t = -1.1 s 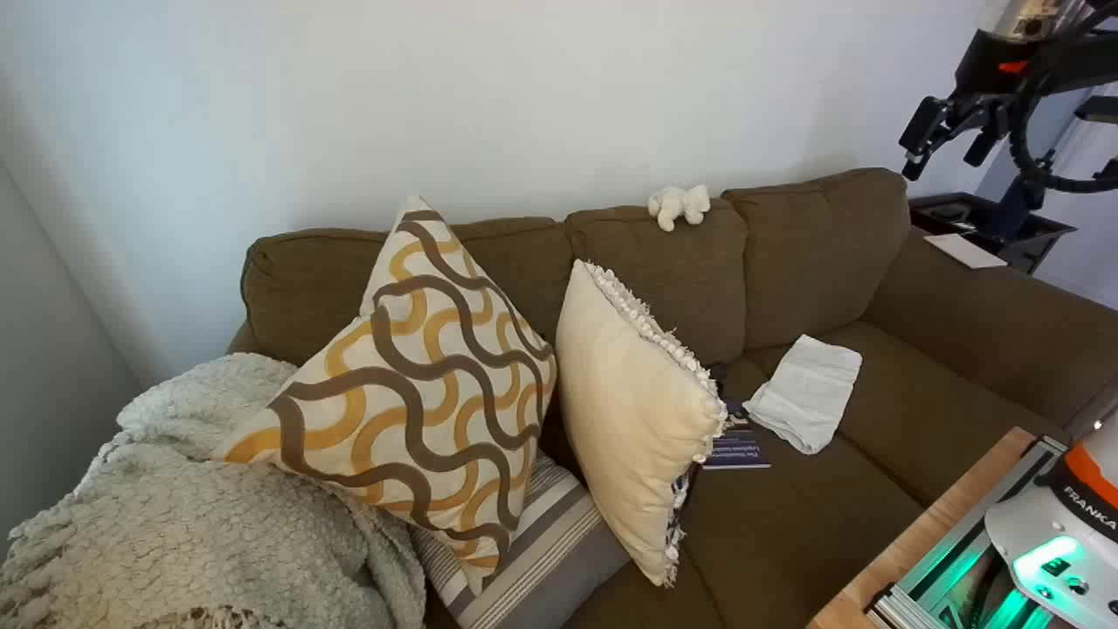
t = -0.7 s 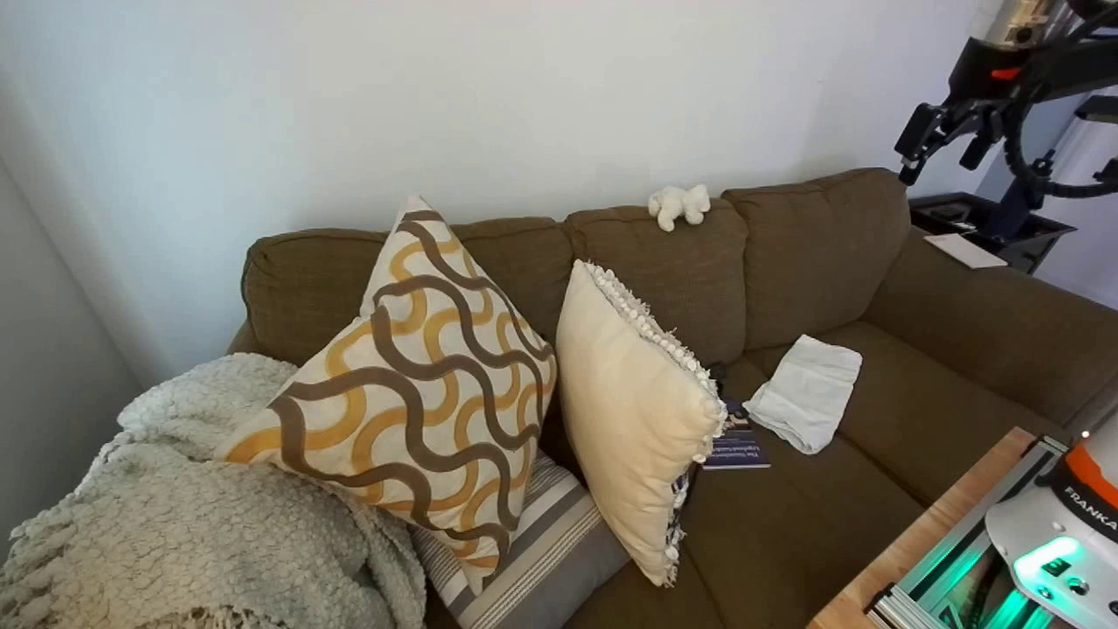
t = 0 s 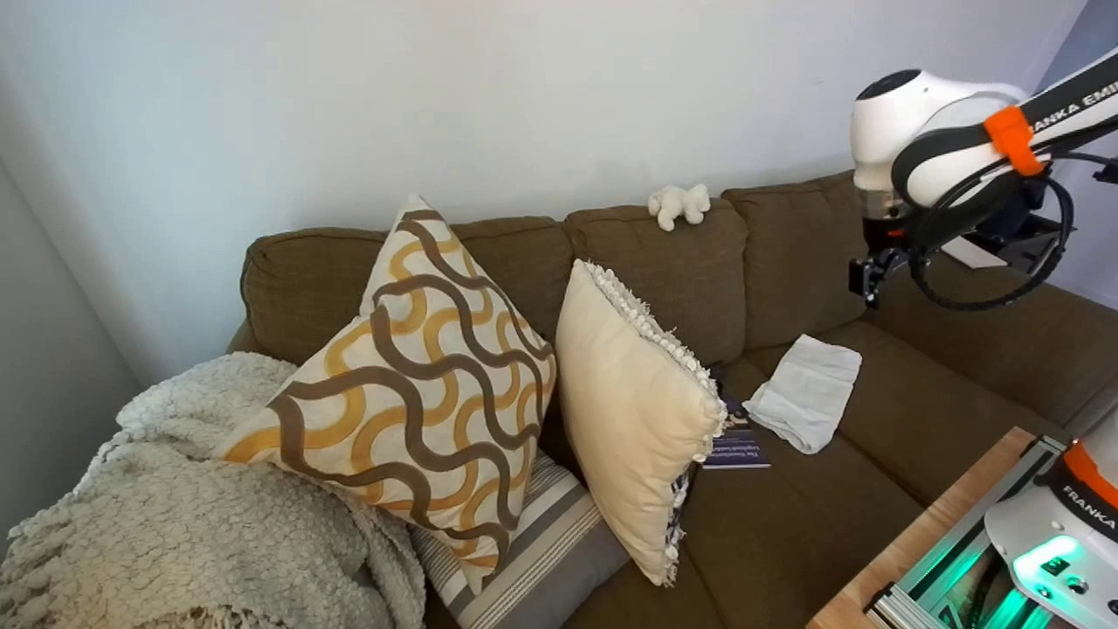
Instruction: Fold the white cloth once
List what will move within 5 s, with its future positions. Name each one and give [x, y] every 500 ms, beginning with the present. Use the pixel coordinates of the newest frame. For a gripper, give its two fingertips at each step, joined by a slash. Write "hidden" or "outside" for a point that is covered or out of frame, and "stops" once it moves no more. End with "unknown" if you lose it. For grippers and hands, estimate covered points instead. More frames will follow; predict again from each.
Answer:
gripper: [916, 279]/[875, 306] [911, 280]/[870, 306] [862, 330]/[832, 353] [844, 386]/[823, 409] [829, 388]/[808, 410] [802, 383]/[781, 404] [788, 400]/[771, 421] [797, 414]/[780, 435] [780, 409]/[765, 429] [773, 420]/[766, 428] [774, 423]/[773, 424]

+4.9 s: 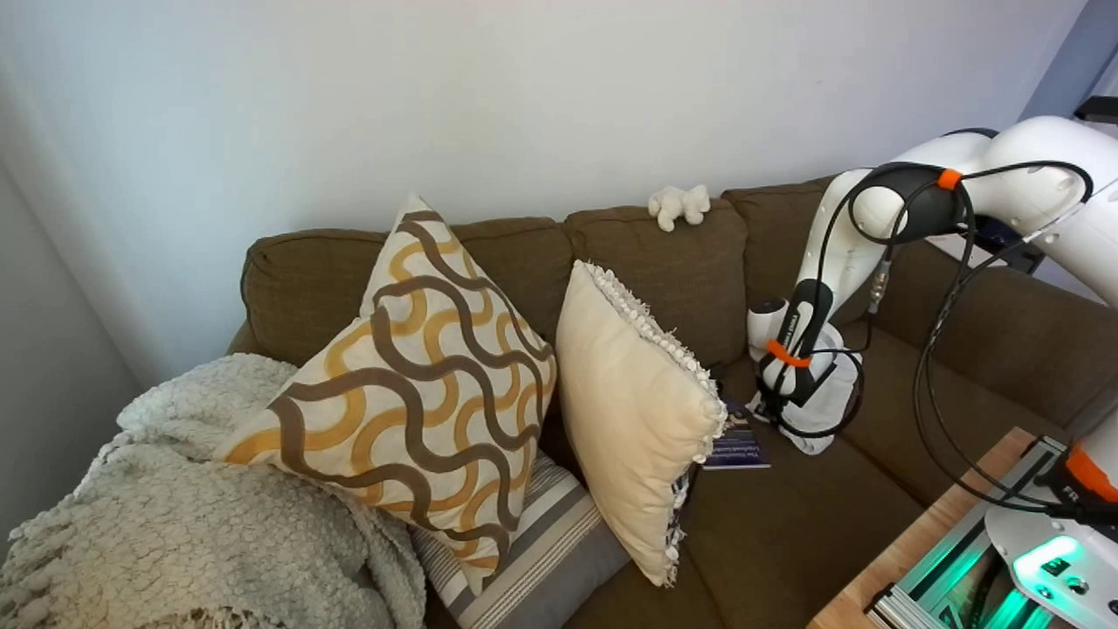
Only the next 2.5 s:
white cloth: [807, 395] [787, 401] [769, 411] [778, 401] stops
gripper: [776, 421]/[775, 423] [760, 414]/[759, 415] [760, 398]/[760, 400] [795, 365]/[794, 367] [781, 368]/[780, 370] [788, 365]/[786, 369]

